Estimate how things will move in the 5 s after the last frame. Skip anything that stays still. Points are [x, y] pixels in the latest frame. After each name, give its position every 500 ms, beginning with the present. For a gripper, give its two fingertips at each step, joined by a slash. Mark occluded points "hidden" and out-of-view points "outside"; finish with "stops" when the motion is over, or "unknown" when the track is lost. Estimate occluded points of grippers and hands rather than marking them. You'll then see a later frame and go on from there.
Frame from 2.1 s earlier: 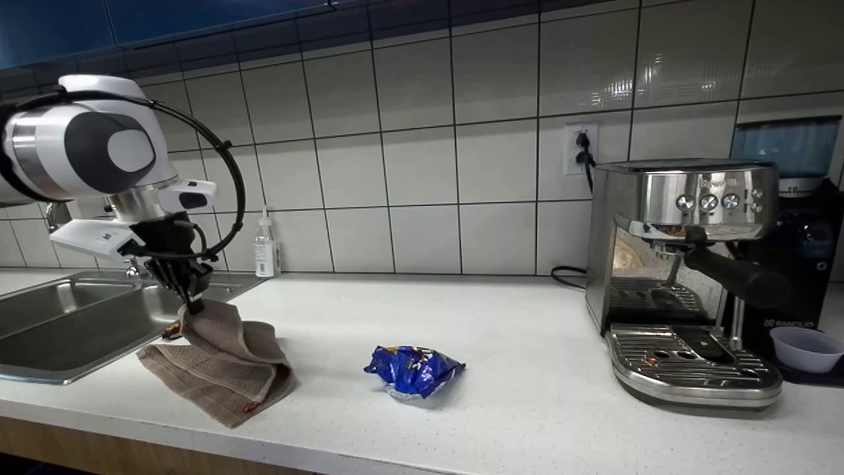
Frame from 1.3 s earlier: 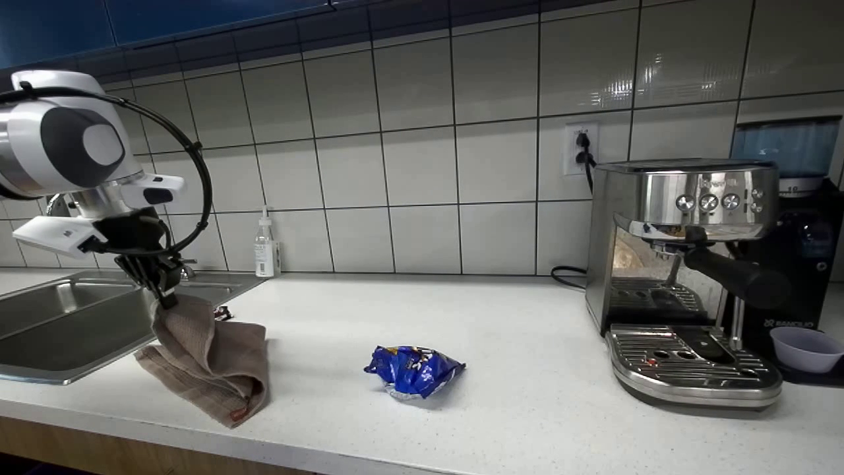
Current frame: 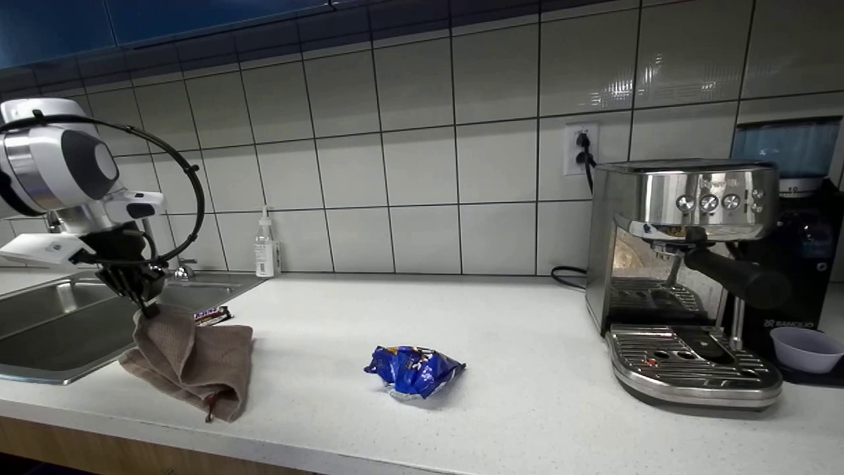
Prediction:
gripper: [153, 315]/[151, 315] [153, 313]/[151, 313] [159, 314]/[143, 313] [167, 312]/[131, 308] [165, 321]/[129, 316] [170, 329]/[137, 320] [180, 341]/[149, 330] [181, 348]/[151, 336] [179, 349]/[149, 336] [170, 351]/[140, 338] [167, 350]/[135, 337]

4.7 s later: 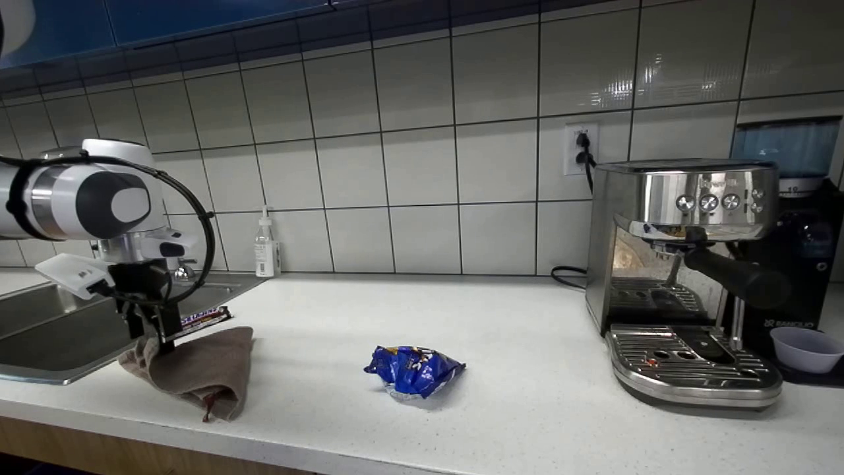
gripper: [168, 351]/[137, 338] [165, 349]/[132, 336] [164, 347]/[130, 335] [164, 343]/[129, 332] [165, 344]/[129, 333] [165, 344]/[129, 333] [165, 344]/[129, 333] [172, 340]/[138, 328] [184, 336]/[151, 323] [197, 331]/[164, 319] [205, 325]/[170, 314]

